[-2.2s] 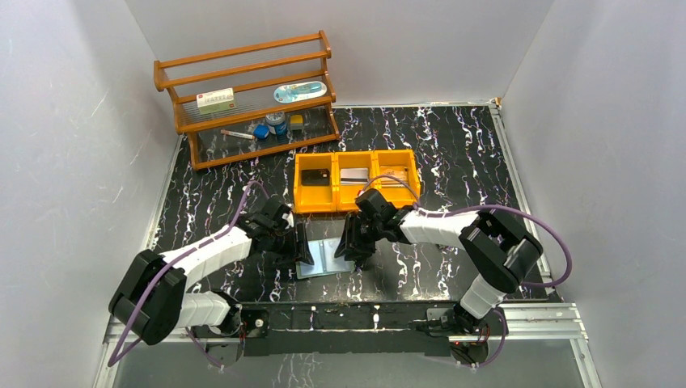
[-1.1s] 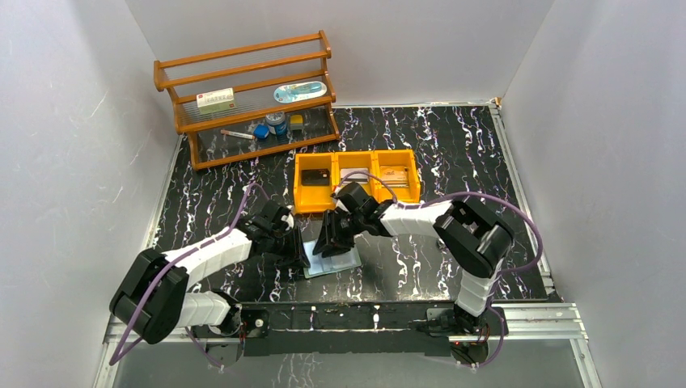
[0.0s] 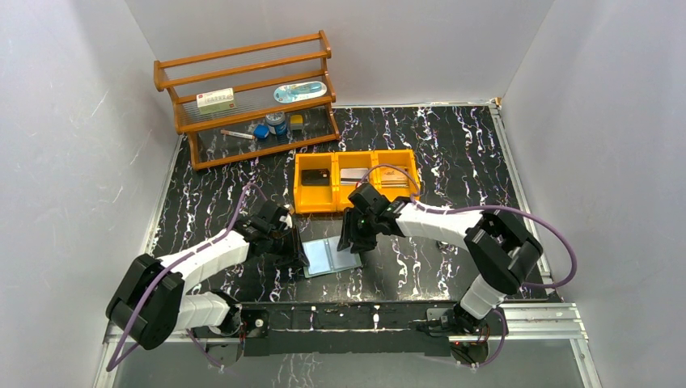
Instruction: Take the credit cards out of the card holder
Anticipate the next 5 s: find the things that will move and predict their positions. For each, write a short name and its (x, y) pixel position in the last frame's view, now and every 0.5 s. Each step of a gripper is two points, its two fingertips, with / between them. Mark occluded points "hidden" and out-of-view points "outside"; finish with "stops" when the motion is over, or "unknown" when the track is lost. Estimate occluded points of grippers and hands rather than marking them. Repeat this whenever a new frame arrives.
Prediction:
robot's left gripper: (302, 265)/(308, 263) (303, 267)/(308, 265) (302, 268)/(307, 267) (302, 268)/(307, 267) (304, 267)/(308, 266) (298, 264)/(303, 262) (307, 251)/(315, 249) (311, 263)/(316, 261) stops
robot's right gripper: (339, 248)/(351, 250) (338, 253)/(348, 255) (333, 252)/(343, 253) (334, 252)/(342, 253) (318, 250)/(326, 251) (314, 252)/(323, 253) (323, 249)/(332, 251) (326, 255)/(332, 257) (331, 256)/(331, 256) (338, 253)/(338, 253) (338, 252)/(339, 252)

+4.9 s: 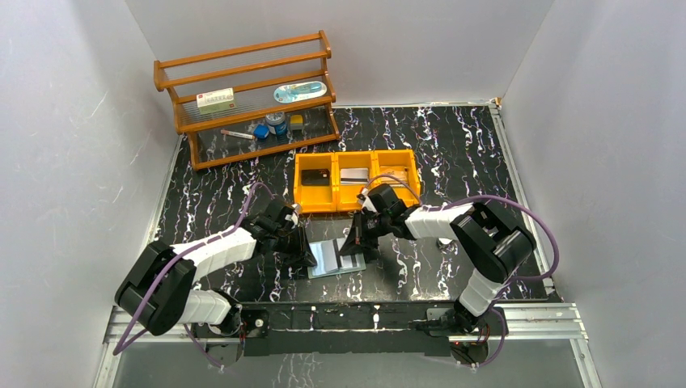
silver credit card: (343, 254) (341, 254) (340, 254) (338, 254) (338, 254) (340, 251) (347, 238) hidden hidden hidden hidden
robot's left gripper: (312, 263)/(315, 262) (305, 260)/(315, 257) (323, 251)/(330, 249) (328, 259)/(330, 258) (329, 260)/(331, 259) (328, 260)/(330, 260) (320, 260)/(325, 259) (310, 252)/(321, 250) (290, 245)/(316, 239) (276, 245)/(304, 237) (273, 248)/(301, 239)
robot's right gripper: (341, 252)/(341, 252) (350, 252)/(350, 252) (350, 251)/(350, 251) (347, 251)/(348, 252) (343, 251)/(345, 252) (343, 250)/(343, 250) (353, 240)/(353, 240) (358, 215)/(358, 215) (354, 178)/(354, 178) (355, 170)/(355, 170) (354, 171)/(354, 171)

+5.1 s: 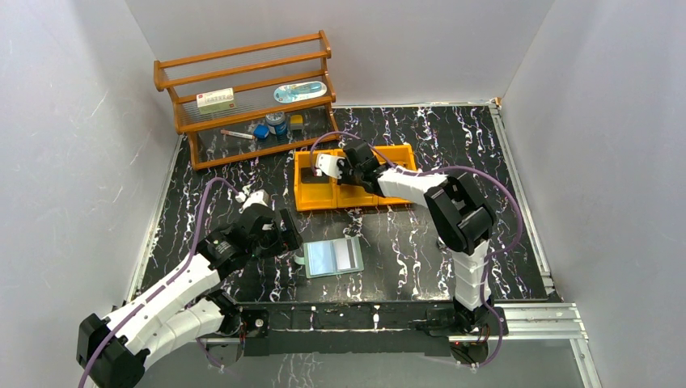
robot's left gripper: (273, 248)/(301, 239) (272, 248)/(301, 239) (272, 249)/(301, 239) (273, 248)/(301, 239) (256, 254)/(285, 239) (243, 258)/(270, 239) (243, 258)/(270, 239) (246, 256)/(274, 239) (280, 246)/(306, 236) (318, 245)/(335, 240) (324, 249)/(340, 244)
robot's right gripper: (354, 171)/(354, 171) (352, 171)/(352, 170) (349, 179)/(351, 169) (336, 170)/(348, 163) (320, 246)/(341, 241) (310, 259)/(332, 251) (317, 257)/(329, 252) (308, 258)/(328, 251) (342, 231)/(358, 232) (341, 247)/(350, 249) (345, 250)/(354, 252)

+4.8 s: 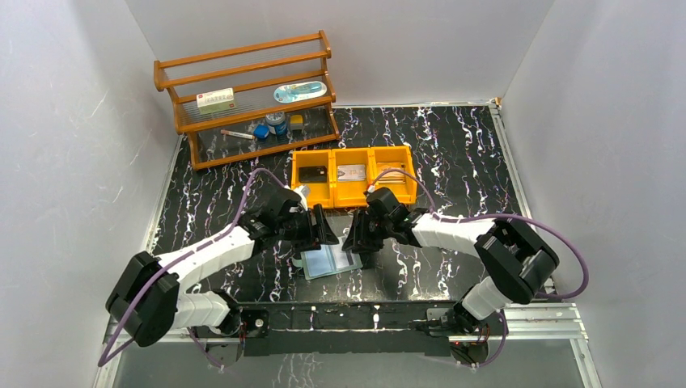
robot's left gripper: (321, 247)/(338, 241) (326, 253)/(339, 248) (326, 261)/(335, 256) (326, 262)/(330, 260) (326, 258)/(331, 255) (321, 262)/(327, 257) stops

